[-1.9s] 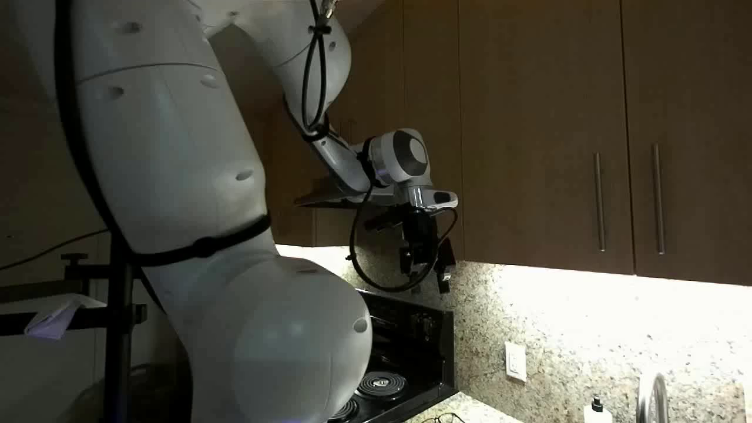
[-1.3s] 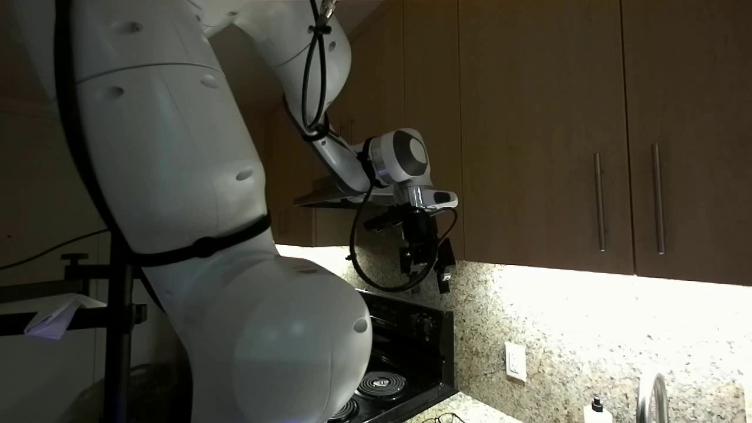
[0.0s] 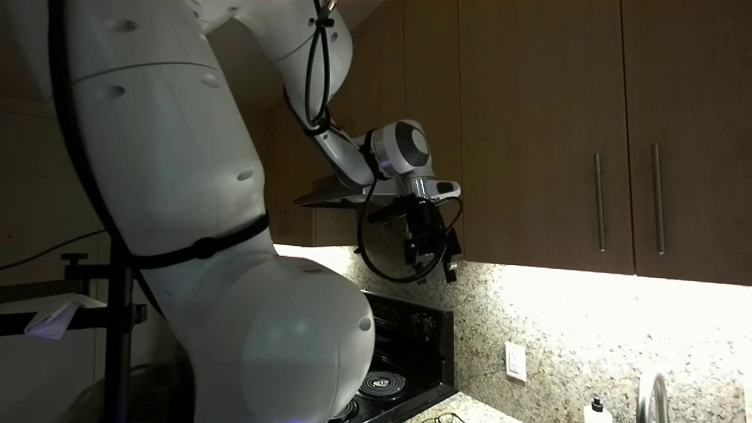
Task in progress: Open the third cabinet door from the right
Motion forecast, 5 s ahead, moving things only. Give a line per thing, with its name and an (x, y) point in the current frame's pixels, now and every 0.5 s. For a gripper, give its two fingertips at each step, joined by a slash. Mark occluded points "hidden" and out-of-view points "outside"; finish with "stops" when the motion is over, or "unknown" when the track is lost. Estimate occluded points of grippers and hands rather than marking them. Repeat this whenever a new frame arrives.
gripper: (451, 281)/(425, 283) (459, 253)/(432, 259) (487, 214)/(456, 226) (523, 190)/(489, 208) (518, 191)/(485, 209) (526, 197)/(500, 210) (593, 159)/(562, 175) (635, 158)/(598, 177) (636, 165)/(599, 183) (648, 178)/(609, 198) (658, 193)/(621, 210)

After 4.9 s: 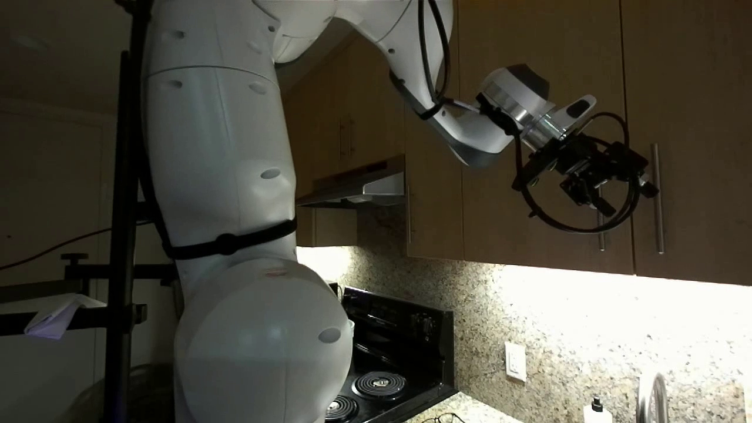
gripper: (653, 195)/(615, 213) (682, 187)/(647, 202) (685, 189)/(652, 201) (699, 184)/(666, 195) (704, 186)/(671, 198) (703, 190)/(671, 200) (701, 195)/(670, 202) (700, 199)/(669, 203) (698, 203)/(666, 204) (698, 206)/(665, 204) (691, 219)/(654, 215)

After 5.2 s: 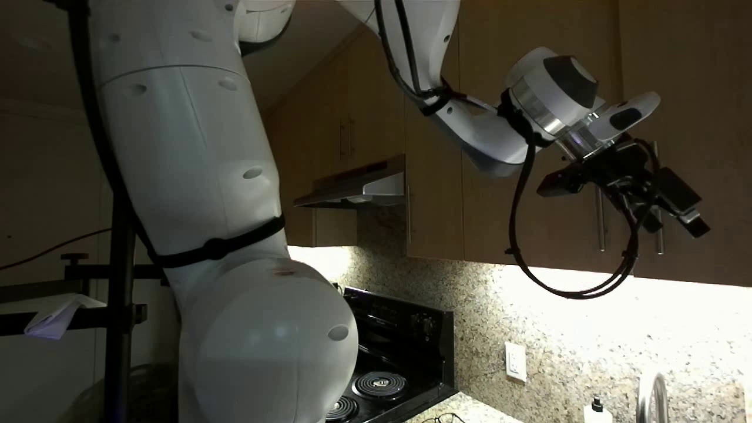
gripper: (702, 234)/(660, 230) (743, 245)/(688, 243) (683, 211)/(639, 219) (665, 184)/(629, 194) (667, 182)/(635, 192) (697, 194)/(665, 204) (703, 192)/(672, 203) (700, 198)/(671, 203) (702, 200)/(670, 203) (711, 198)/(668, 203) (720, 195)/(668, 202)

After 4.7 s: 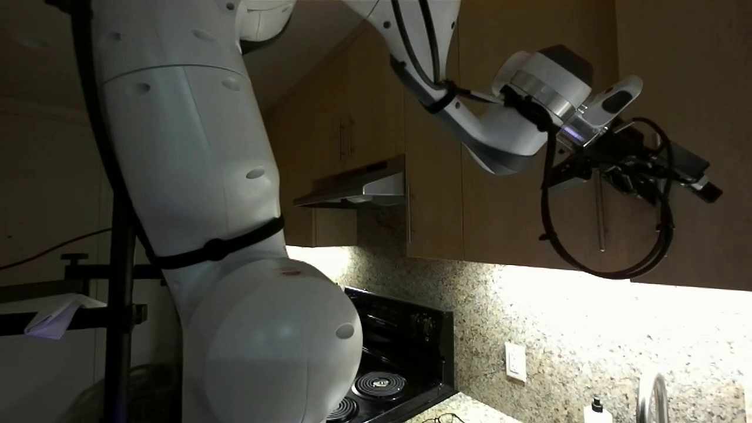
wooden cabinet door with metal handle: (687, 140) (688, 140) (689, 141) (690, 142) (693, 144) (701, 148) (707, 150) (714, 151) (718, 152) (717, 151) (712, 150)
gripper: (714, 197)/(667, 203) (724, 195)/(671, 202) (730, 194)/(675, 200) (743, 195)/(682, 199) outside/(693, 197) outside/(720, 194) outside/(740, 191) outside outside outside outside

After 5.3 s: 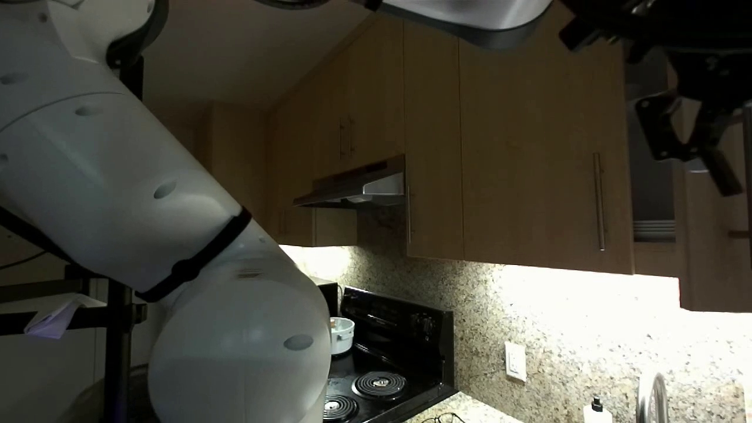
gripper: outside/(746, 193) (714, 105)/(597, 156) (625, 92)/(537, 138) (568, 105)/(504, 138) (581, 120)/(529, 148) (620, 123)/(567, 152) (662, 118)/(605, 149) (685, 112)/(626, 144) (694, 107)/(635, 140) (710, 95)/(648, 130) (747, 79)/(675, 118)

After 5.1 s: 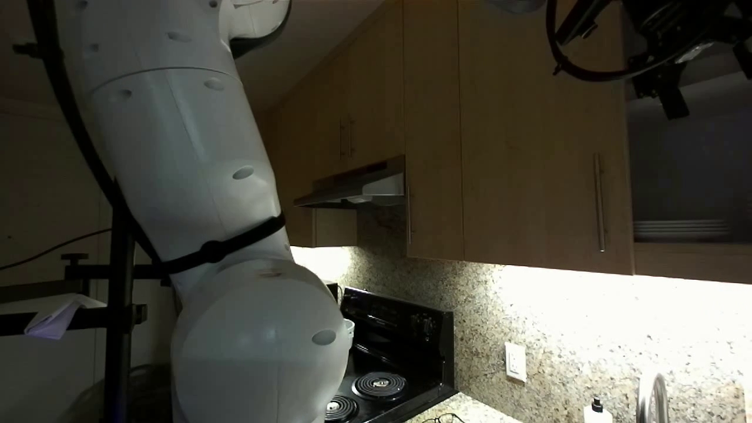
gripper: outside/(686, 115) outside/(712, 109) outside/(744, 96) outside outside outside outside outside/(703, 47) (656, 34)/(591, 80) (584, 65)/(536, 102) (539, 86)/(497, 118)

